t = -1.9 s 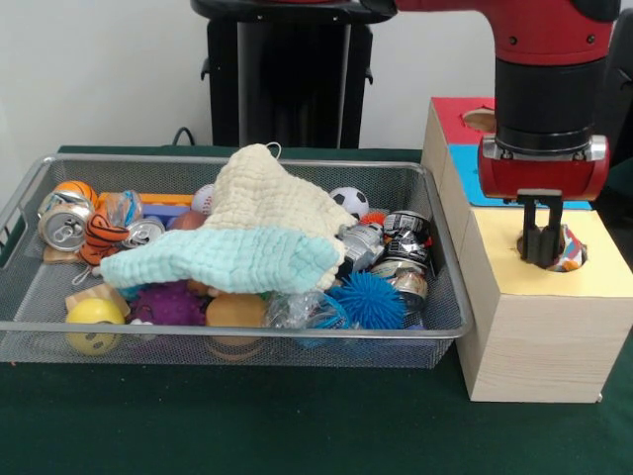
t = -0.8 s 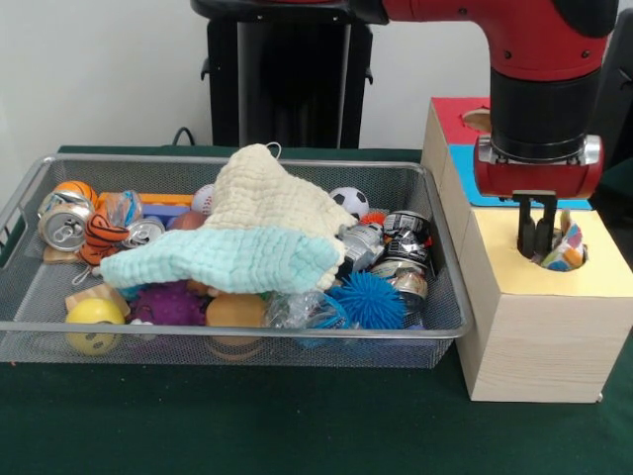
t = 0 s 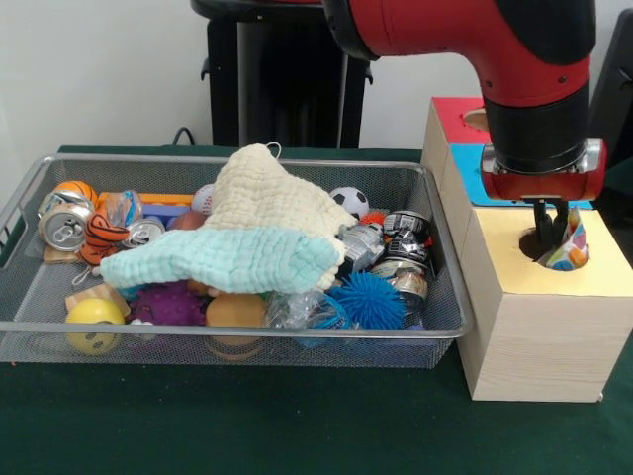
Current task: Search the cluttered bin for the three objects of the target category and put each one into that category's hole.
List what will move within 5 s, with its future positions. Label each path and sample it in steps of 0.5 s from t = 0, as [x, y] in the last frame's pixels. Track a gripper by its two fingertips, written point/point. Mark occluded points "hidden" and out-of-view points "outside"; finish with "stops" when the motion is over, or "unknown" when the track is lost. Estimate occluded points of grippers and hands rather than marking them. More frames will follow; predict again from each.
colorful crumpled wrapper: [568, 248] [568, 249] [571, 253] [574, 256] [576, 259] [576, 259] [575, 258] stops
gripper: [548, 245]/[548, 245] [550, 253]/[550, 253] [553, 281]/[553, 281] [564, 296]/[564, 296] [564, 304]/[564, 304] [560, 306]/[560, 306] [551, 287]/[551, 287] [548, 243]/[548, 243] [562, 226]/[562, 226] [537, 247]/[537, 247] [534, 260]/[534, 260]

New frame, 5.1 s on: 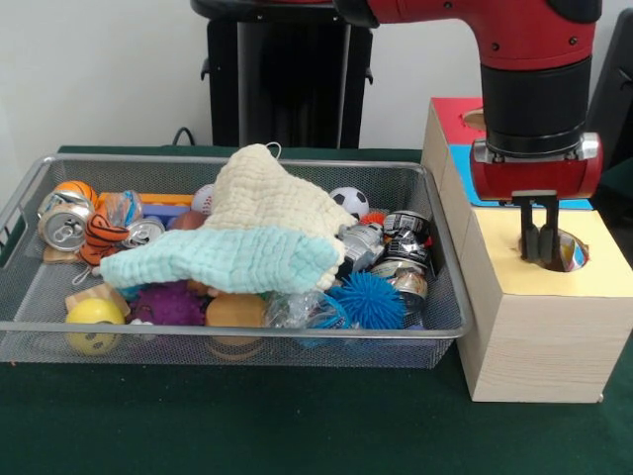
gripper: [533, 260]/[533, 260] [534, 260]/[534, 260] [537, 252]/[537, 252] [553, 236]/[553, 236] [557, 239]/[557, 239] [560, 243]/[560, 243] [561, 250]/[561, 250] [562, 275]/[562, 275] [565, 282]/[565, 282] [564, 287]/[564, 287] [551, 297]/[551, 297]

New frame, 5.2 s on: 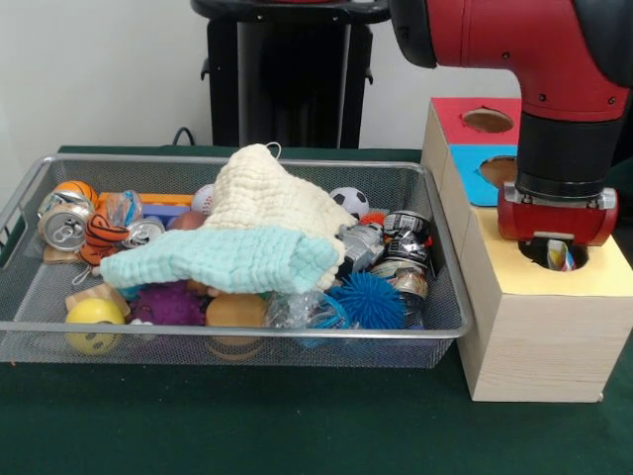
colorful crumpled wrapper: [560, 258] [553, 262] [553, 260] [568, 256] stops
gripper: [544, 299]/[544, 299] [522, 306]/[522, 306] [513, 304]/[513, 304] [521, 259]/[521, 259] [502, 210]/[502, 210] [473, 209]/[473, 209] [496, 236]/[496, 236] [543, 228]/[543, 228] [597, 224]/[597, 224] [599, 243]/[599, 243] [588, 240]/[588, 240]

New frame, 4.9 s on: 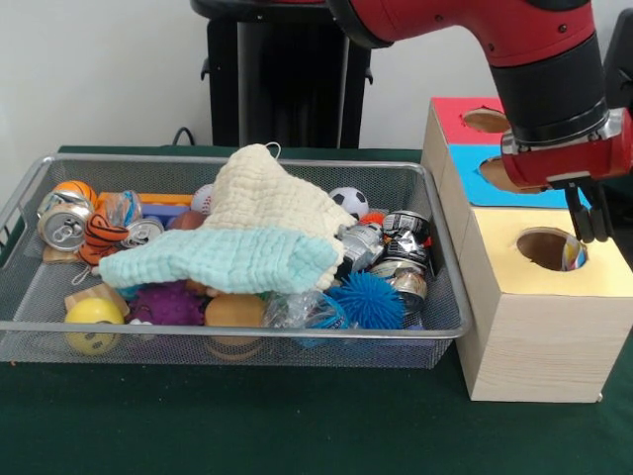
colorful crumpled wrapper: [573, 256] [574, 256] [574, 256] [573, 256] [571, 257] [558, 263] [553, 265] [544, 269] hidden hidden hidden
gripper: [589, 240]/[589, 240] [593, 242]/[593, 242] [594, 246]/[594, 246] [593, 247]/[593, 247] [588, 251]/[588, 251] [569, 258]/[569, 258] [563, 258]/[563, 258] [533, 266]/[533, 266] [533, 276]/[533, 276] [528, 293]/[528, 293] [526, 302]/[526, 302]

